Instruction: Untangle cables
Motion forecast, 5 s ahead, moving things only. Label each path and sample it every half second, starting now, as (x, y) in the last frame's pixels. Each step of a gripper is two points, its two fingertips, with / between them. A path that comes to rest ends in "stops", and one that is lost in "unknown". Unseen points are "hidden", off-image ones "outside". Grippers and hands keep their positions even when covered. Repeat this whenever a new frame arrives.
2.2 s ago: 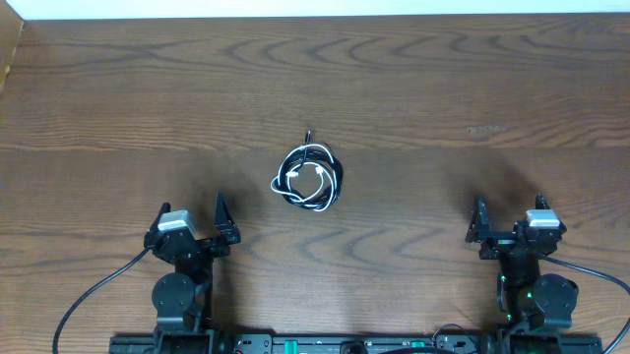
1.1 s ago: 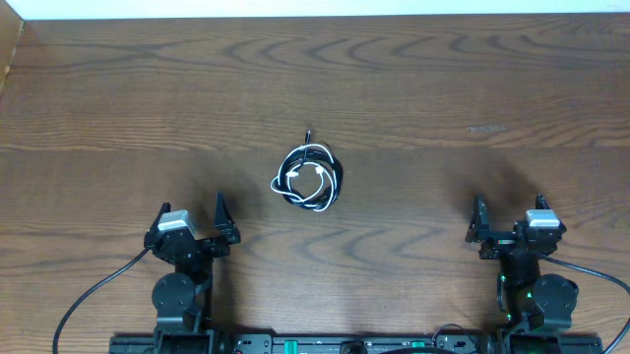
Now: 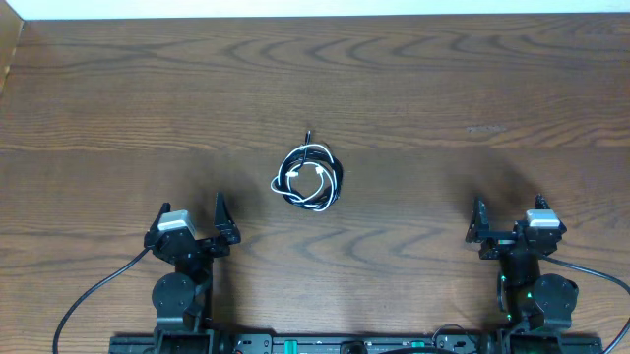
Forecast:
white cable: (304, 177) (304, 177) (304, 177) (304, 177) (304, 177) (304, 177) (304, 177) (307, 176) (324, 173) (345, 143) (357, 133)
black cable with silver plug: (311, 176) (311, 176) (311, 176) (311, 176) (311, 176) (311, 176) (311, 176) (313, 175) (325, 173) (343, 142) (355, 133)
black cable: (311, 177) (311, 177) (311, 177) (311, 177) (311, 177) (311, 177) (311, 177) (313, 176) (325, 174) (341, 143) (354, 134)
robot's left gripper: (171, 205)/(220, 196) (174, 204)/(224, 197) (183, 204)/(232, 200) (183, 161)/(237, 163) (222, 142)/(267, 141) (245, 151)/(279, 139) (262, 188)/(282, 178) (272, 195)/(289, 185) (289, 180)/(291, 179) (333, 123)/(334, 122) (349, 120)/(351, 120)
robot's right gripper: (478, 197)/(534, 196) (478, 197)/(535, 196) (481, 191)/(539, 190) (477, 176)/(538, 165) (444, 132)/(489, 115) (437, 124)/(469, 113) (444, 122)/(464, 120) (433, 130)/(453, 129) (433, 130)/(453, 129) (408, 127)/(425, 125) (382, 133)/(399, 136)

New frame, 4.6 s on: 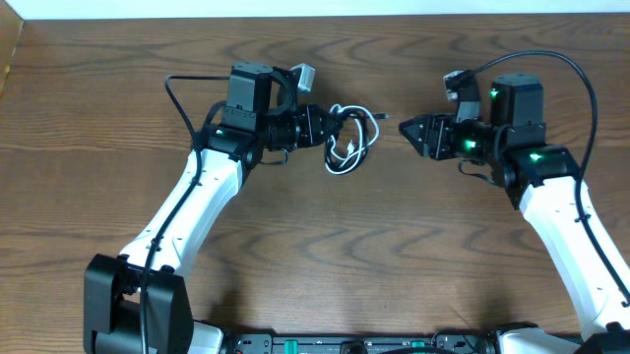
white cable: (351, 139) (359, 131) (362, 142) (364, 163) (365, 171) (366, 170) (369, 172) (376, 177) (376, 176) (376, 175) (367, 172)
black cable with silver plug: (349, 139) (357, 131) (358, 140) (355, 157) (354, 165) stops
black cable: (348, 140) (356, 133) (358, 142) (357, 160) (356, 168) (356, 168) (359, 170) (363, 174) (363, 174) (363, 174) (359, 171)
robot's left gripper: (340, 123)/(341, 122) (350, 117)/(352, 117) (356, 97)/(357, 96) (324, 97)/(325, 96) (292, 138)/(310, 133) (348, 164)/(367, 173) (354, 170)/(367, 177) (374, 181)/(384, 189) (364, 179)/(375, 186) (384, 178)/(396, 188) (386, 186)/(388, 188)
robot's right gripper: (401, 126)/(418, 124) (375, 134)/(392, 137) (378, 148)/(395, 155) (407, 164)/(413, 167) (400, 145)/(414, 150) (428, 146)/(444, 153) (427, 149)/(446, 157) stops

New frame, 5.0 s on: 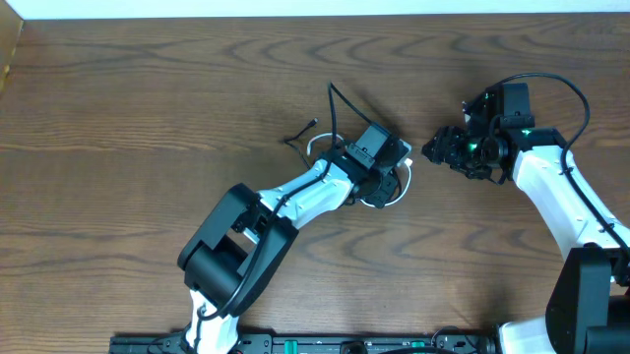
white cable: (366, 172) (331, 124) (328, 118) (311, 107) (273, 125) (266, 139) (264, 152) (263, 166) (270, 171) (283, 163) (304, 156)
black cable with silver plug: (356, 169) (330, 131) (330, 126) (351, 127) (303, 143) (292, 150) (294, 153) (297, 158) (301, 163) (297, 158) (306, 156)
black cable: (358, 171) (324, 133) (319, 128) (307, 125) (271, 150) (267, 163) (277, 168) (282, 181) (287, 184) (293, 183) (303, 174)
robot's left gripper: (386, 185)/(388, 187) (346, 120)/(349, 120) (354, 116)/(356, 116) (310, 83)/(311, 82) (292, 110)/(293, 109) (280, 107)/(282, 106) (273, 111)/(275, 109) (276, 128)/(278, 126) (288, 130)/(290, 128) (299, 133)/(300, 131) (321, 137)/(322, 136)
robot's right gripper: (424, 150)/(449, 159) (395, 110)/(411, 113) (360, 135)/(375, 139) (458, 163)/(465, 168) (419, 132)/(441, 139) (377, 129)/(398, 132) (318, 127)/(340, 121) (289, 136)/(311, 126) (292, 138)/(314, 130) (312, 139)/(335, 136) (330, 139)/(344, 140)

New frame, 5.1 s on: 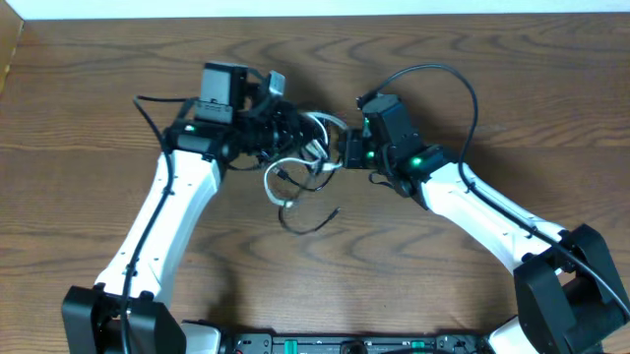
white cable: (307, 155) (334, 133) (326, 94) (314, 83) (327, 106) (339, 128) (332, 133) (320, 133) (315, 131) (336, 125) (358, 147)
black cable with silver plug: (307, 155) (320, 158) (337, 131) (345, 114) (348, 128) (350, 143) (340, 147) (326, 148) (320, 153) (347, 173) (374, 177)
black cable: (304, 172) (306, 166) (312, 124) (318, 102) (329, 118) (340, 134) (332, 140) (319, 143) (314, 145) (342, 143) (361, 158)
robot's left gripper: (318, 131)/(319, 130) (300, 125)/(301, 125) (301, 73)/(301, 73) (320, 57)/(320, 57) (340, 76)/(340, 76) (357, 87)/(357, 87) (314, 67)/(315, 67) (306, 64)/(307, 64) (325, 76)/(326, 75) (322, 67)/(323, 66) (266, 91)/(267, 90)
robot's right gripper: (344, 143)/(352, 144) (427, 139)/(427, 139) (494, 152)/(501, 157) (453, 101)/(468, 107) (356, 95)/(368, 101) (347, 84)/(361, 92) (392, 139)/(397, 142) (375, 123)/(391, 127) (324, 105)/(338, 112) (333, 152)/(333, 152) (421, 155)/(421, 155)

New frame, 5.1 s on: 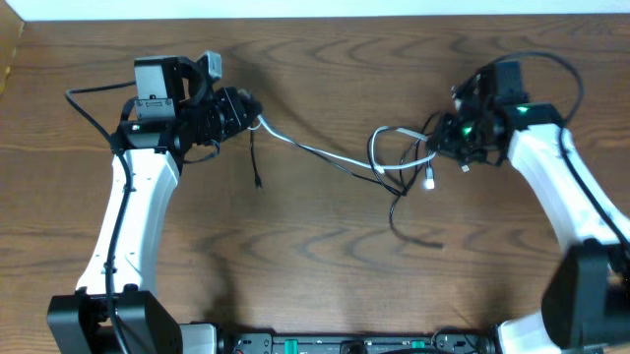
white cable: (362, 153) (369, 109) (386, 129) (403, 149) (419, 169) (419, 170) (419, 174) (387, 180) (358, 184) (352, 183) (352, 151)
black cable with silver plug: (379, 177) (374, 114) (392, 128) (409, 143) (427, 157) (427, 159) (404, 150) (378, 164) (360, 178) stops
black cable: (364, 162) (394, 111) (405, 131) (415, 152) (426, 172) (426, 174) (391, 174) (351, 163) (326, 154) stops
robot's left gripper: (258, 106)/(259, 106) (216, 122)/(218, 122) (220, 141)/(224, 140) (305, 122)/(323, 123) (386, 139)/(404, 129) (408, 153)/(422, 135) (359, 154)/(360, 154) (246, 92)/(247, 92) (224, 95)/(229, 93) (225, 120)/(249, 114) (224, 120)/(250, 114)
robot's right gripper: (429, 143)/(429, 143) (469, 71)/(469, 71) (509, 52)/(509, 52) (440, 68)/(440, 68) (440, 75)/(440, 75) (443, 80)/(443, 80) (457, 92)/(457, 92) (500, 125)/(500, 125) (490, 115)/(513, 120) (378, 129)/(402, 120) (340, 157)/(340, 156)

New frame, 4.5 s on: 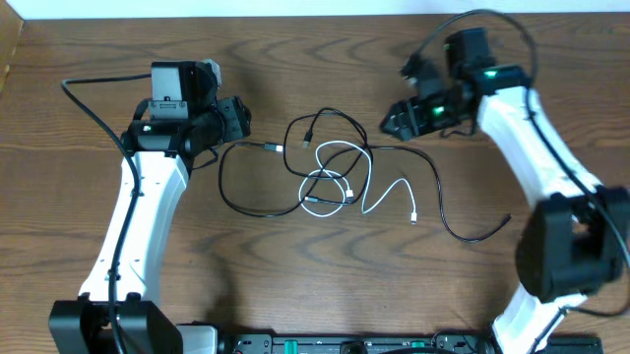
white cable: (352, 183) (352, 151) (352, 119) (402, 116) (502, 58) (567, 60) (576, 77) stops
black cable with silver plug: (360, 183) (360, 183) (360, 183) (360, 183) (360, 183) (360, 183) (360, 183) (360, 183) (360, 183) (356, 182) (350, 145)
robot's left gripper: (225, 120)/(249, 114) (224, 120)/(250, 114) (224, 122)/(250, 117) (224, 122)/(250, 116) (229, 123)/(255, 118) (257, 126)/(284, 125) (259, 124)/(286, 123) (266, 127)/(292, 125) stops
robot's right gripper: (378, 129)/(402, 120) (340, 157)/(340, 156) (334, 79)/(334, 79) (432, 16)/(432, 16) outside outside (548, 56)/(586, 73) (469, 54)/(511, 61) (426, 146)/(452, 142) (409, 165)/(415, 164) (395, 128)/(395, 128)

